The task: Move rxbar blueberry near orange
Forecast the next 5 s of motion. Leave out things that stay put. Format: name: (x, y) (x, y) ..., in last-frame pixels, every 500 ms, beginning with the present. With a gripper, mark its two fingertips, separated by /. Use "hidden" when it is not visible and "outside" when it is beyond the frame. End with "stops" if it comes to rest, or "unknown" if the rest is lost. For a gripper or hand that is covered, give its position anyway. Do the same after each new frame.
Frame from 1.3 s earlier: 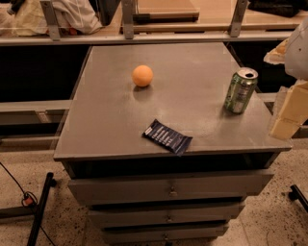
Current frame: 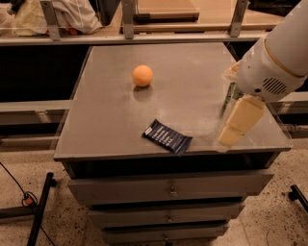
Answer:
dark blue rxbar wrapper: (167, 137) (167, 137) (167, 137) (167, 137) (167, 137) (167, 137) (167, 137) (166, 137) (166, 135) (168, 133) (177, 120)
robot gripper with tan fingers: (219, 148)/(223, 76) (207, 154)/(212, 85) (194, 160)/(201, 93) (184, 159)/(195, 97) (174, 158)/(190, 100) (170, 161)/(187, 107) (167, 162)/(180, 117) (166, 151)/(176, 120) (166, 144)/(174, 122) (167, 140)/(174, 122) (176, 127)/(182, 110)

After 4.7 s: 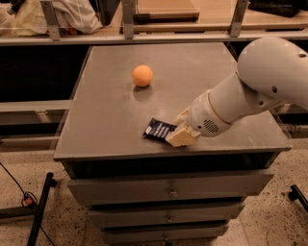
dark blue rxbar wrapper: (169, 133) (179, 114) (186, 94) (180, 84) (173, 76) (169, 78) (168, 82) (167, 86) (165, 88) (163, 88) (164, 92)
robot gripper with tan fingers: (168, 139)/(175, 121) (178, 120)/(185, 103) (186, 100)/(193, 85) (180, 90)/(188, 76) (173, 82)/(181, 69) (170, 84)/(177, 71) (168, 87)/(176, 75) (167, 91)/(175, 79) (165, 93)/(173, 81) (163, 94)/(171, 81) (161, 98)/(172, 81)

